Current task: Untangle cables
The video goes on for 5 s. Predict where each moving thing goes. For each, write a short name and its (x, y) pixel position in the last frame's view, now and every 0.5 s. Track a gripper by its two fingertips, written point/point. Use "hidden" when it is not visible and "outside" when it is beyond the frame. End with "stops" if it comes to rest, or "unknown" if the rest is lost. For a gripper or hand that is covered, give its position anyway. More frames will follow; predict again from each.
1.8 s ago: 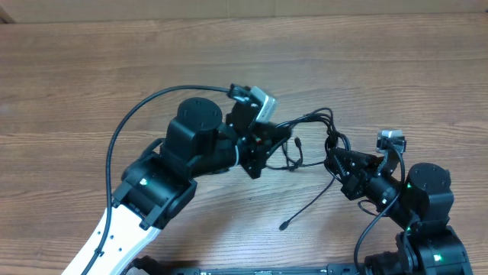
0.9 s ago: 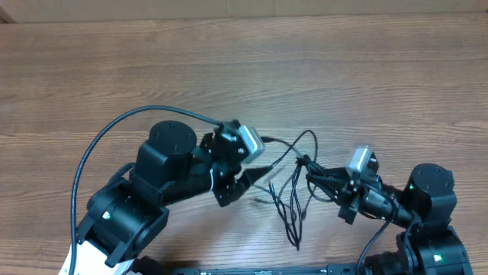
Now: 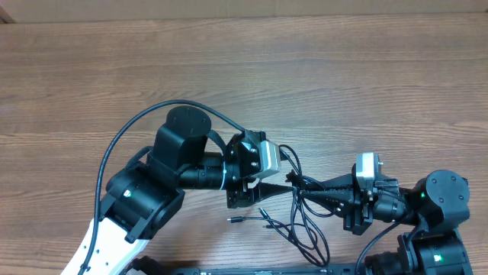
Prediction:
tangled black cables: (297, 210) (299, 191) (307, 187) (308, 187) (307, 179) (297, 174) (289, 169) (290, 170) (292, 186) (298, 191) (304, 195)
robot's left gripper: (289, 160)/(292, 188) (301, 159)/(303, 173) (318, 161)/(320, 181) (321, 162)/(322, 164) (321, 156)/(321, 156) (294, 137)/(294, 137) (289, 157)/(289, 157) (286, 148)/(286, 149) (289, 169)/(289, 169) (295, 171)/(295, 171) (295, 166)/(294, 171)
robot's right gripper: (303, 190)/(303, 190) (303, 192)/(303, 190) (303, 194)/(303, 192) (303, 195)/(303, 194) (302, 223)/(303, 172) (300, 191)/(313, 153) (305, 168)/(326, 144) (301, 179)/(322, 149) (302, 183)/(315, 157) (304, 183)/(304, 183) (305, 185)/(305, 185)

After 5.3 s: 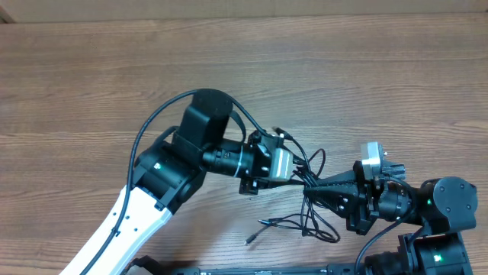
tangled black cables: (307, 195) (307, 187) (281, 174) (280, 179) (280, 172) (290, 186) (294, 130) (296, 154) (288, 164) (284, 157) (281, 149)
robot's left gripper: (307, 166)/(305, 182) (308, 162)/(308, 162) (280, 157)/(280, 158) (274, 170)/(274, 170) (275, 165)/(275, 165) (293, 161)/(293, 162) (296, 99)/(296, 99) (289, 142)/(289, 142) (284, 157)/(284, 157) (295, 172)/(295, 172) (283, 155)/(283, 156)
robot's right gripper: (304, 187)/(304, 187) (304, 215)/(305, 167) (304, 169)/(323, 141) (306, 164)/(329, 132) (320, 138)/(351, 117) (300, 181)/(317, 147) (305, 165)/(336, 149) (315, 103)/(361, 85) (302, 158)/(322, 105) (286, 177)/(286, 130) (282, 148)/(282, 147)

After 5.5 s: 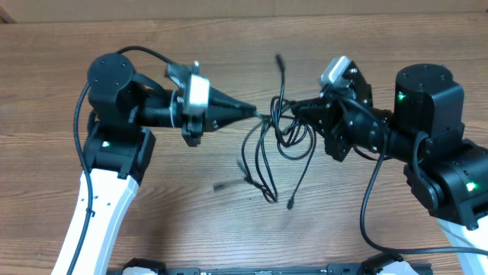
tangled black cables: (277, 141) (291, 125) (305, 109) (310, 103) (299, 109) (306, 103) (304, 103) (296, 108) (285, 111) (262, 111) (276, 113)
robot's left gripper: (253, 110)/(253, 111) (242, 80)/(252, 111) (271, 94)/(290, 109) (290, 96)/(319, 108) (290, 92)/(308, 98) (271, 108)/(298, 111) (273, 102)/(295, 100) (288, 100)/(303, 98) (292, 99)/(292, 99) (254, 94)/(254, 94) (283, 99)/(283, 99)
robot's right gripper: (298, 106)/(298, 106) (314, 100)/(315, 100) (333, 96)/(334, 96) (340, 95)/(340, 95) (323, 101)/(323, 101) (337, 97)/(337, 97) (334, 97)/(335, 97) (323, 103)/(323, 103) (318, 106)/(318, 106) (295, 119)/(295, 119) (292, 124)/(313, 109)

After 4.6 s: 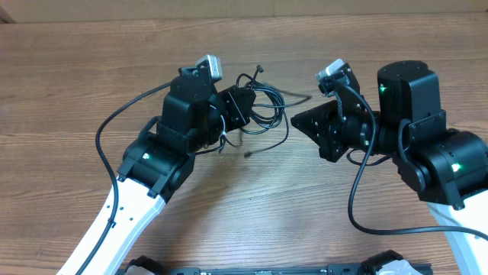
tangled black cables: (258, 111) (281, 113) (274, 101) (244, 86) (252, 103) (268, 115) (265, 114) stops
robot's left gripper: (253, 94)/(253, 94) (286, 102)/(286, 102) (276, 88)/(276, 88) (236, 66)/(236, 66) (246, 84)/(246, 84) (269, 98)/(269, 98) (270, 96)/(270, 96) (245, 77)/(245, 77) (255, 81)/(255, 81) (262, 88)/(262, 88) (261, 86)/(262, 86)
robot's right gripper: (294, 120)/(294, 120) (294, 125)/(315, 110) (307, 132)/(307, 132) (317, 148)/(320, 146) (282, 116)/(314, 91) (283, 112)/(292, 102) (285, 106)/(285, 106) (281, 126)/(281, 126) (288, 123)/(324, 101) (292, 111)/(331, 99) (295, 109)/(336, 99)

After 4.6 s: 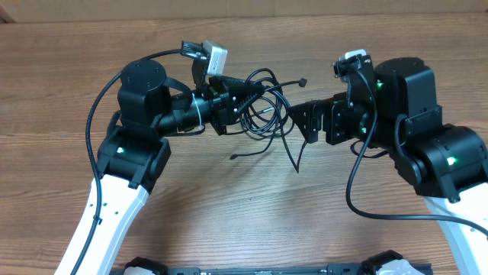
tangled black cables: (265, 113) (265, 112) (262, 110) (265, 108) (267, 104) (276, 105) (278, 93) (252, 99) (259, 111) (280, 127) (287, 133)
robot's left gripper: (262, 88)/(262, 88) (261, 85)/(261, 86) (256, 80)/(256, 80) (263, 82)/(264, 82) (269, 84)/(270, 84) (287, 90)/(287, 90) (246, 74)/(246, 74) (231, 69)/(231, 69) (236, 71)/(236, 72) (282, 100)/(282, 101) (289, 105)/(290, 105)
robot's right gripper: (292, 111)/(331, 100) (297, 106)/(338, 97) (289, 110)/(328, 96) (287, 101)/(326, 89) (285, 100)/(324, 89) (298, 95)/(341, 95) (357, 98)/(398, 116) (386, 107)/(427, 130) (328, 119)/(350, 105) (298, 139)/(307, 107) (287, 132)/(287, 132)

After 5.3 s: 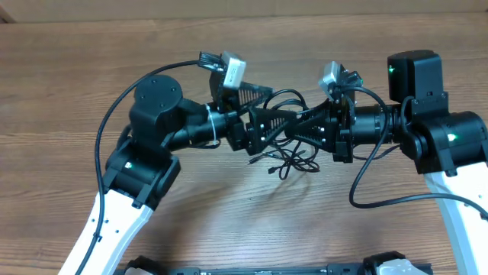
tangled black cables: (288, 136) (287, 126) (283, 127) (280, 125) (278, 124) (272, 133) (267, 148) (268, 155) (269, 145) (264, 126) (259, 133)
robot's left gripper: (273, 92)/(296, 115) (232, 87)/(251, 98) (249, 95)/(264, 111) (256, 105)/(265, 120) (259, 112)/(260, 113) (259, 113)/(259, 113) (244, 134)/(244, 134) (259, 138)/(260, 138) (244, 127)/(244, 127) (229, 125)/(229, 125) (227, 128)/(227, 128)
robot's right gripper: (287, 131)/(287, 131) (287, 121)/(287, 121) (277, 131)/(277, 131) (276, 119)/(276, 119) (277, 113)/(277, 113) (272, 126)/(294, 104) (280, 145)/(296, 101) (273, 131)/(275, 117) (273, 118)/(273, 118) (312, 88)/(312, 88) (295, 126)/(327, 92)

